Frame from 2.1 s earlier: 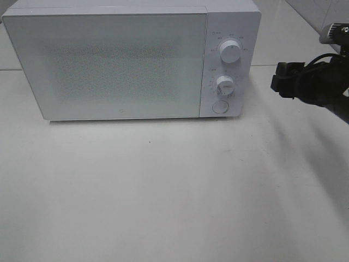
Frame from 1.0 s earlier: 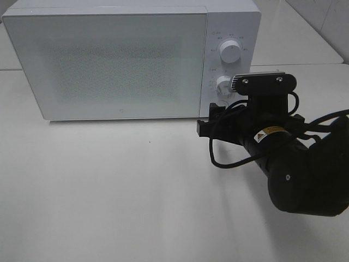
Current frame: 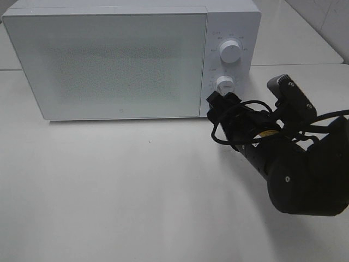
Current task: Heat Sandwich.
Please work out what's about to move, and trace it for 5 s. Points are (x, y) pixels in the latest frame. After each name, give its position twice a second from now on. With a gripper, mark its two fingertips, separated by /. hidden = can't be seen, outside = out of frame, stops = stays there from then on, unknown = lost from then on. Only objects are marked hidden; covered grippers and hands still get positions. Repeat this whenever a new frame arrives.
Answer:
white microwave door: (112, 66) (112, 66) (112, 66) (112, 66) (112, 66) (112, 66) (112, 66) (112, 66) (106, 78) (89, 102) (68, 117)
black robot gripper: (221, 115)/(225, 117) (222, 116)/(224, 120) (223, 116)/(222, 120) (221, 118)/(221, 122) (221, 113)/(221, 117) (221, 108)/(221, 111) (220, 105)/(220, 109) stops

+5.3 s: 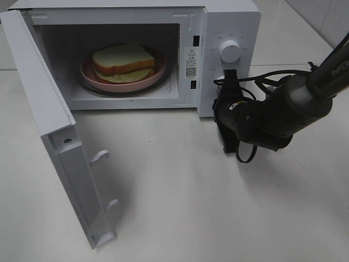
black robot gripper: (219, 104)/(219, 108) (215, 110)/(216, 114) (212, 116)/(213, 120) (208, 123)/(210, 126) (220, 141)/(222, 144) (244, 157)/(249, 160) (256, 163)/(260, 166) (264, 167)/(267, 170) (246, 155)/(249, 158) (206, 136)/(208, 139) (179, 122)/(181, 125)

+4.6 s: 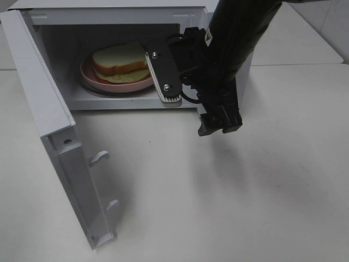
black robot gripper: (198, 133)/(200, 136) (174, 120)/(177, 123) (158, 110)/(161, 114) (148, 106)/(151, 109) (144, 102)/(148, 105) (140, 97)/(145, 102) (138, 87)/(143, 101) (138, 83)/(142, 98) (139, 84)/(142, 93) (142, 85)/(143, 92) (144, 86)/(146, 93)

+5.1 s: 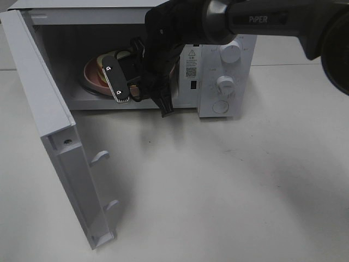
pink plate: (129, 73) (127, 74) (125, 74) (126, 75) (140, 83) (164, 91) (191, 99) (219, 110) (255, 108) (298, 94) (344, 90)
sandwich: (129, 65) (128, 67) (126, 66) (127, 68) (140, 75) (164, 82) (190, 90) (218, 100) (255, 97) (297, 83) (344, 81)
black robot gripper: (145, 86)/(147, 93) (146, 87)/(148, 93) (146, 86)/(149, 93) (151, 87)/(154, 94) (170, 94)/(173, 102) (202, 101)/(205, 110) (236, 109)/(239, 118) (273, 119)/(276, 129) outside outside outside

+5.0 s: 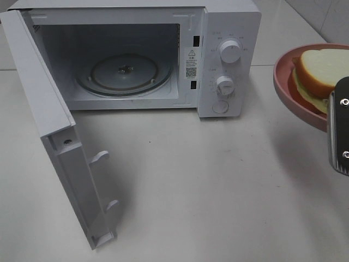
pink plate: (347, 90) hidden hidden hidden hidden hidden (348, 171) stops
sandwich: (347, 81) hidden hidden hidden hidden hidden (348, 165) stops
black robot gripper: outside outside outside outside outside outside (325, 178)/(317, 188) (327, 177)/(312, 190) (328, 168)/(302, 187) (333, 159)/(310, 174) (342, 154)/(332, 159)

